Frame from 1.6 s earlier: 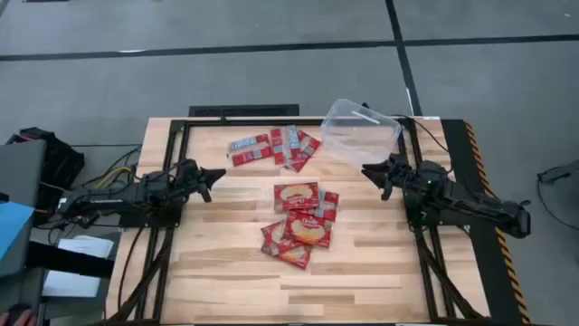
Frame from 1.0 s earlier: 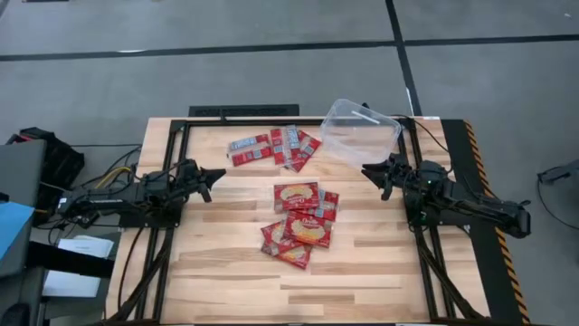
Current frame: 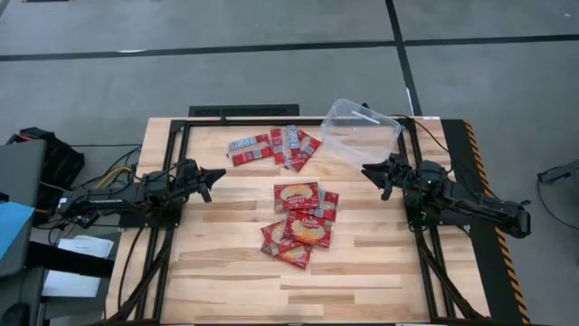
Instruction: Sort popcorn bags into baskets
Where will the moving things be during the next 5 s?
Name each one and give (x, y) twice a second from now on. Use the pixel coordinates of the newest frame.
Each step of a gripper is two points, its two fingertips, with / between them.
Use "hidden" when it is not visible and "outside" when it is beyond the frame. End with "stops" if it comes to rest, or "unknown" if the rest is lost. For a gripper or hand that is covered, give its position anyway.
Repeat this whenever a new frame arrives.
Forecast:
robot's left gripper: (225, 170)/(226, 171) (225, 169)/(225, 170) (221, 162)/(221, 162) (212, 149)/(211, 148) (221, 150)/(226, 152) (228, 155)/(235, 158) (230, 154)/(236, 160) (241, 165)/(247, 172) (246, 163)/(252, 170) stops
robot's right gripper: (361, 171)/(363, 166) (361, 170)/(362, 166) (362, 168)/(362, 168) (389, 168)/(382, 163) (356, 182)/(356, 172) (318, 200)/(318, 188) (307, 182)/(306, 169) (306, 181)/(304, 166) (302, 199)/(298, 183) (303, 207)/(300, 192) (301, 211)/(299, 196)

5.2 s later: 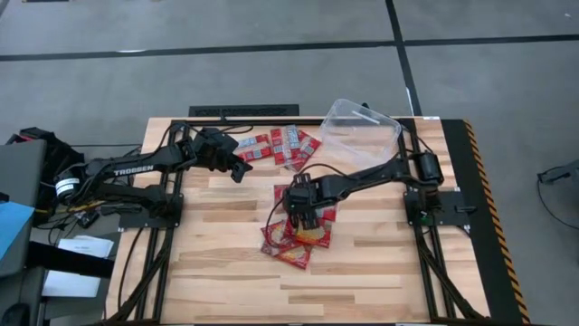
red popcorn bag with logo: (296, 197) (298, 196) (300, 194) (313, 154) (334, 128) (356, 129) (359, 137) (357, 144) (356, 149) stops
robot's left gripper: (246, 159)/(253, 166) (246, 159)/(253, 166) (246, 159)/(253, 165) (245, 158)/(253, 164) (243, 154)/(252, 161) (242, 153)/(251, 159) (242, 152)/(251, 158) (242, 152)/(251, 158) (242, 152)/(251, 158) (234, 144)/(244, 150) (235, 142)/(242, 145)
robot's right gripper: (298, 211)/(296, 196) (303, 206)/(302, 194) (303, 200)/(303, 199) (302, 173)/(302, 172) (348, 129)/(348, 128) (356, 135)/(356, 134) (355, 137)/(356, 136) (354, 137)/(359, 127) (299, 151)/(303, 138) (275, 161)/(277, 149) (279, 143)/(282, 135)

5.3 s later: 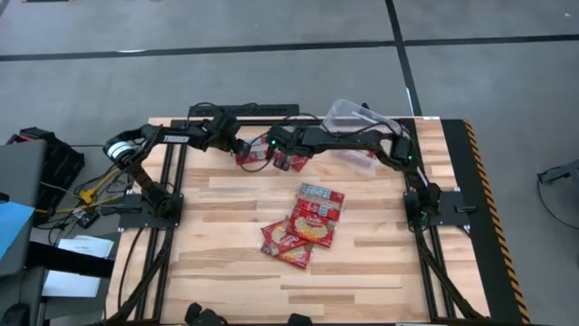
red and blue popcorn bag: (252, 150) (253, 153) (253, 173) (251, 186) stops
red and blue popcorn bag: (286, 147) (289, 154) (290, 182) (290, 195) (290, 196) (290, 196) (290, 196) (290, 196) (286, 211) (278, 233) (277, 233)
red and blue popcorn bag: (299, 150) (301, 153) (301, 156) (300, 158) (300, 158) (300, 158) (300, 158) (301, 158) (307, 178) (313, 206) (310, 205)
red and blue popcorn bag: (320, 202) (320, 202) (325, 203) (327, 204) (327, 204) (327, 204) (327, 204) (327, 204) (335, 218) (348, 242) (349, 245)
red popcorn bag with logo: (311, 227) (311, 227) (311, 227) (311, 227) (311, 227) (311, 227) (311, 227) (311, 227) (313, 244) (316, 273) (317, 279)
red popcorn bag with logo: (287, 235) (287, 235) (287, 235) (287, 235) (287, 235) (287, 235) (287, 235) (287, 235) (284, 246) (279, 264) (279, 264)
red popcorn bag with logo: (288, 249) (288, 249) (288, 249) (288, 249) (288, 249) (288, 249) (288, 249) (288, 249) (285, 260) (280, 277) (280, 279)
robot's left gripper: (240, 146)/(244, 148) (237, 153)/(240, 155) (241, 174)/(244, 176) (235, 179)/(238, 181) (249, 177)/(252, 179) (269, 170)/(272, 172) (293, 168)/(295, 169) (294, 152)/(295, 152) (306, 195)/(306, 195) (309, 214)/(309, 214) (299, 199)/(299, 199)
robot's right gripper: (284, 142)/(284, 142) (290, 161)/(290, 161) (281, 204)/(281, 203) (304, 192)/(304, 190) (357, 179)/(357, 177) (353, 168)/(354, 166) (351, 159)/(352, 157) (351, 188)/(351, 188) (351, 201)/(352, 201) (352, 225)/(356, 217) (350, 249)/(348, 229)

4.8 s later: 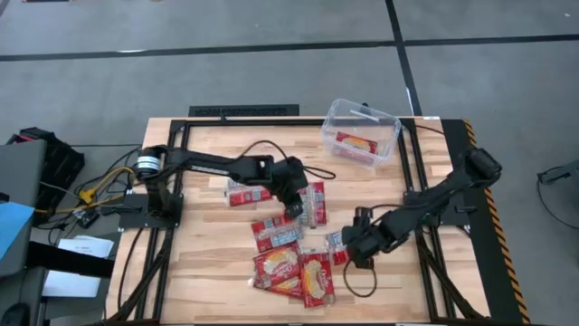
red and blue popcorn bag: (349, 245) (350, 245) (351, 245) (349, 235) (343, 185) (345, 144) (356, 124) (360, 132) (360, 137) stops
robot's left gripper: (303, 203)/(303, 203) (292, 199)/(292, 199) (288, 200)/(288, 200) (284, 196)/(284, 196) (277, 190)/(277, 190) (276, 189)/(276, 189) (276, 188)/(276, 188) (276, 185)/(276, 185) (275, 184)/(275, 184) (275, 184)/(275, 184) (267, 178)/(267, 178)
robot's right gripper: (351, 247)/(351, 228) (349, 250)/(347, 233) (346, 237)/(346, 236) (344, 224)/(344, 224) (340, 180)/(340, 180) (347, 117)/(347, 116) (364, 111)/(364, 110) (358, 120)/(359, 119) (359, 131)/(360, 129) (358, 134)/(362, 125) (340, 150)/(343, 136)

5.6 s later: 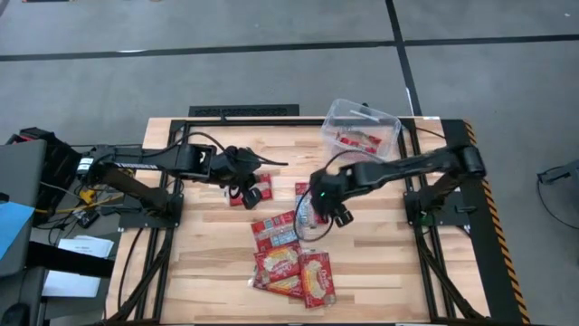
red and blue popcorn bag: (277, 232) (276, 232) (275, 232) (266, 232) stops
red and blue popcorn bag: (310, 204) (308, 203) (307, 203) (305, 191) (309, 175) (322, 155) (338, 131) (352, 120) (361, 125) (362, 133) (360, 136)
robot's left gripper: (261, 179)/(261, 179) (255, 184)/(255, 184) (253, 182)/(253, 182) (252, 182)/(252, 182) (252, 180)/(252, 180) (252, 178)/(252, 178) (252, 177)/(252, 177) stops
robot's right gripper: (322, 211)/(315, 198) (319, 216)/(309, 206) (314, 212)/(314, 212) (308, 199)/(308, 199) (311, 172)/(311, 172) (320, 152)/(320, 152) (338, 119)/(338, 119) (355, 112)/(356, 112) (367, 113)/(368, 113) (365, 121)/(365, 121) (367, 128)/(367, 128)

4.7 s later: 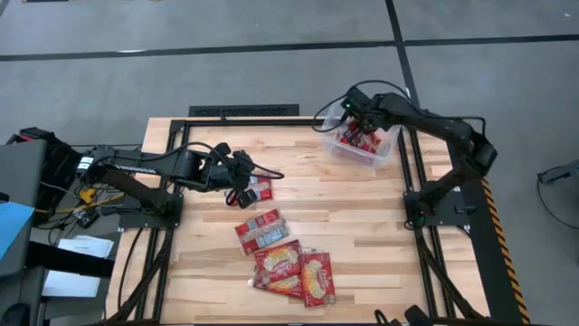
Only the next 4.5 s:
red and blue popcorn bag: (249, 190) (249, 190) (249, 190) (249, 190) (253, 189) (283, 196) (291, 197) (291, 199) (291, 197) (297, 168)
robot's left gripper: (251, 172)/(251, 172) (250, 172)/(250, 172) (250, 172)/(250, 172) (224, 182)/(224, 183) (235, 190)/(238, 193) (263, 202)/(266, 204) (268, 201)/(270, 204) (268, 200)/(271, 202) (269, 201)/(271, 204) (261, 178)/(263, 180)
robot's right gripper: (364, 124)/(364, 124) (364, 128)/(365, 128) (356, 131)/(361, 125) (337, 138)/(341, 129) (332, 149)/(335, 140) (310, 174)/(312, 164) (299, 193)/(300, 177) (300, 203)/(300, 192) (301, 194)/(301, 193) (306, 168)/(306, 168)

